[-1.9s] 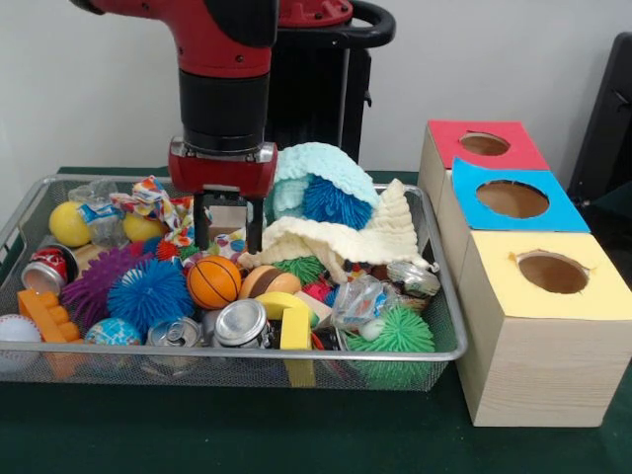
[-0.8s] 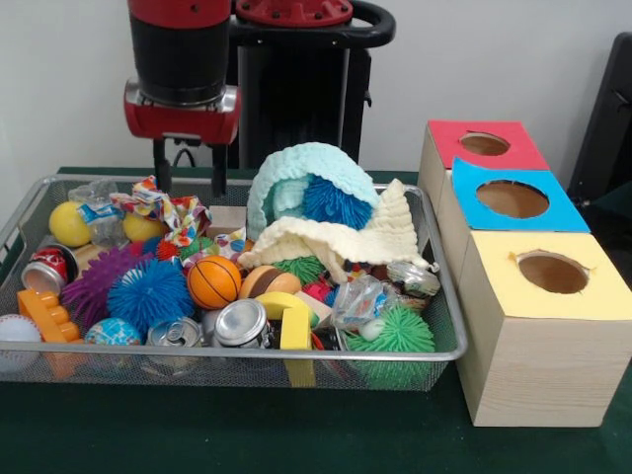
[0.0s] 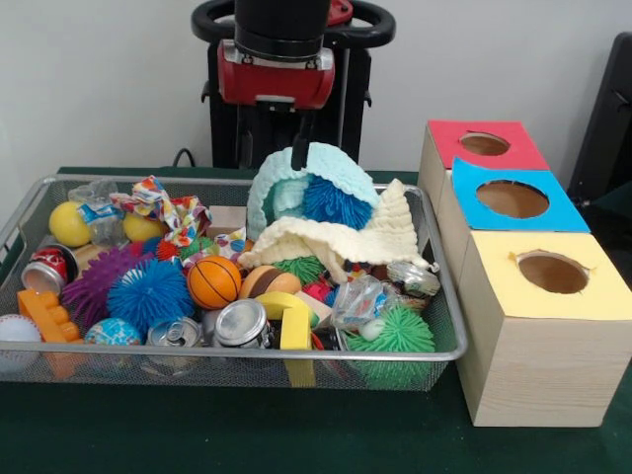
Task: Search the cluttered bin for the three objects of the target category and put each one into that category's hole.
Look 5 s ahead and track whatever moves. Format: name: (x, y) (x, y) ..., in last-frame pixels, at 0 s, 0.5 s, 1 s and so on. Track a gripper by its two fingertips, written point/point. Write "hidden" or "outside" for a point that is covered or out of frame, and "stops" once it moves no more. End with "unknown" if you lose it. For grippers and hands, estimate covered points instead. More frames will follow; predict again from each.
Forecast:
gripper: (287, 167)/(247, 166) (291, 187)/(252, 186) (323, 193)/(285, 194) (356, 193)/(329, 194) (348, 198)/(348, 198) (357, 209)/(357, 209) (374, 222)/(374, 222) (376, 238)/(376, 238) (382, 253)/(382, 253) (387, 266)/(387, 266) (370, 273)/(370, 273)

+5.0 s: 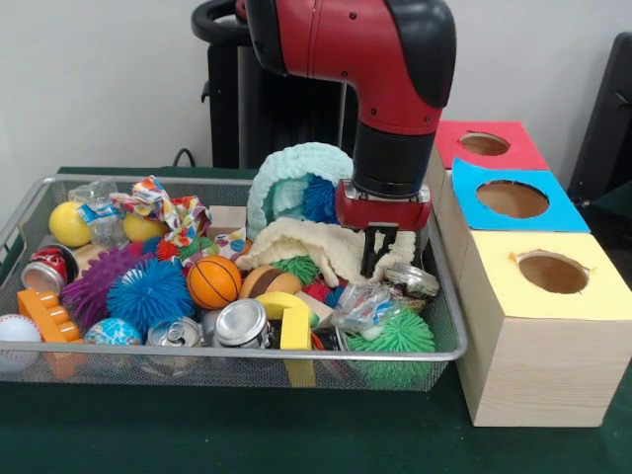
cream knitted cloth: (341, 243) (333, 243) (328, 242) (319, 242) (307, 244) (298, 244) (287, 242) (262, 239) (246, 236) (237, 234) (224, 233)
gripper: (369, 275)/(369, 275) (344, 287)/(344, 287) (323, 293)/(323, 293) (297, 296)/(297, 296) (270, 300)/(270, 300) (259, 301)/(259, 301) (250, 300)/(250, 300) (219, 296)/(219, 296) (192, 290)/(192, 290) (185, 287)/(185, 287) (171, 276)/(171, 276)

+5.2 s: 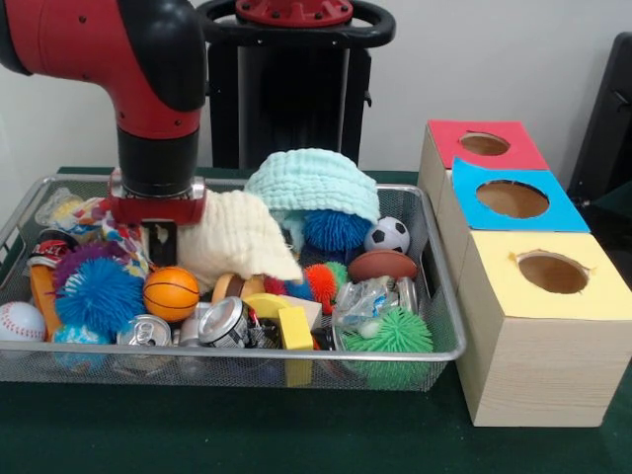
cream knitted cloth: (217, 233) (181, 219) (137, 209) (112, 204) (145, 216) stops
small brown plush animal: hidden (249, 239) (287, 262) stops
gripper: (162, 267)/(162, 267) (108, 233)/(108, 233) (65, 209)/(65, 209) (44, 179)/(44, 179) (76, 167)/(76, 167) (128, 187)/(128, 187) (156, 212)/(156, 212) (212, 225)/(212, 225) (263, 215)/(263, 215) (254, 214)/(254, 214) (254, 217)/(254, 217)

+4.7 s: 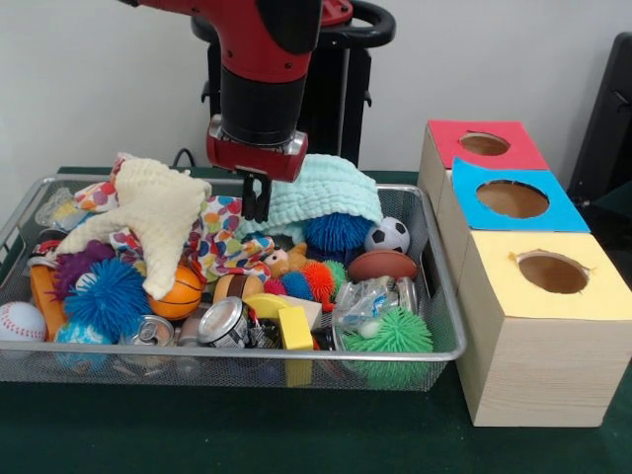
gripper: (249, 217)/(249, 217) (260, 215)/(260, 215) (260, 212)/(259, 212) (258, 226)/(228, 212) (256, 236)/(226, 221) (279, 243)/(249, 229) (304, 244)/(274, 230) (295, 247)/(266, 233) (293, 251)/(265, 237) (288, 254)/(261, 239) (285, 267)/(259, 252)

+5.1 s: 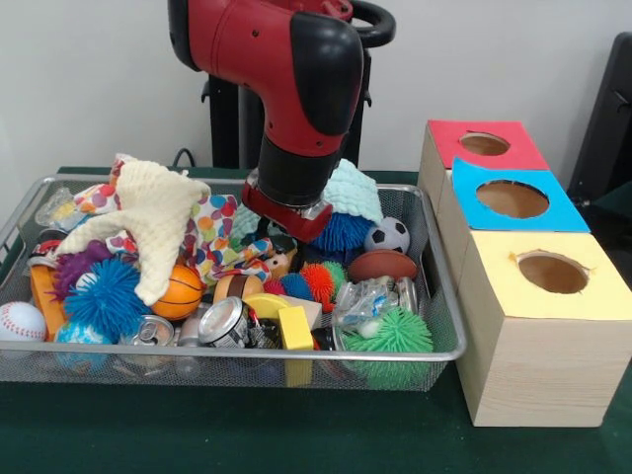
small brown plush animal: (286, 265) (286, 266) (285, 266) (290, 254) (291, 226) (292, 214) (295, 202) (307, 191) (325, 182) (348, 168) (371, 161)
gripper: (284, 269)/(258, 254) (283, 280)/(257, 265) (274, 276)/(269, 273) (278, 265)/(272, 261) (280, 226)/(274, 222) (279, 216)/(273, 213) (282, 207)/(275, 203) (294, 194)/(288, 191) (313, 185)/(307, 182) (331, 171)/(324, 168) (364, 163)/(357, 160)

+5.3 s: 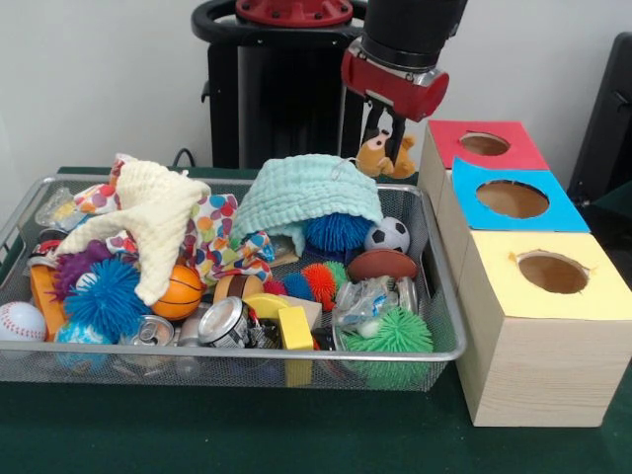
small brown plush animal: (385, 157) (400, 138) (413, 116) (424, 103) (431, 104) (438, 109) (452, 118) (464, 120) (463, 119) (451, 116) (442, 114)
gripper: (371, 159)/(364, 156) (387, 141)/(380, 138) (399, 117)/(392, 113) (411, 104)/(405, 101) (418, 104)/(412, 101) (423, 111)/(417, 107) (436, 121)/(430, 118) (451, 121)/(445, 117) (451, 121)/(445, 117) (436, 117)/(431, 113) (428, 115)/(423, 111)

